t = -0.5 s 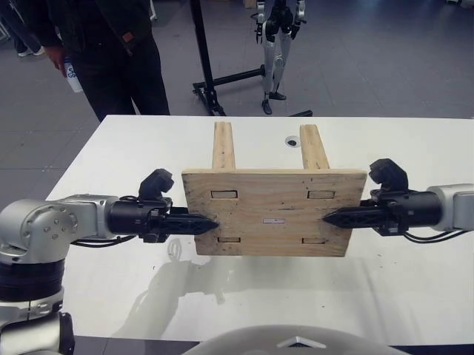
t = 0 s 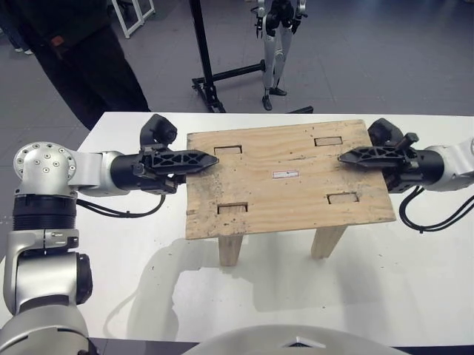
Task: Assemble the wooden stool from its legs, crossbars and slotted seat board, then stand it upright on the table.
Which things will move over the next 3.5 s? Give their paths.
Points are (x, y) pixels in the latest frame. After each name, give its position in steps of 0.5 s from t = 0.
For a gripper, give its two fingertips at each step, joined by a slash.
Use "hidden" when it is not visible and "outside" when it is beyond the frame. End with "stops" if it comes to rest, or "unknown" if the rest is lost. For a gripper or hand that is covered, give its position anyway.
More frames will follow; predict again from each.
wooden stool: (282, 189) (277, 183) (272, 177) stops
left gripper: (219, 160)/(219, 170) (186, 136)/(193, 153) (153, 113)/(167, 135) (170, 155)/(200, 156) (179, 158)/(207, 160) stops
right gripper: (338, 158)/(337, 169) (352, 140)/(342, 164) (367, 121)/(348, 159) (381, 149)/(353, 151) (347, 164)/(320, 166) (350, 163)/(323, 165) (352, 163)/(325, 165) (354, 163)/(327, 165)

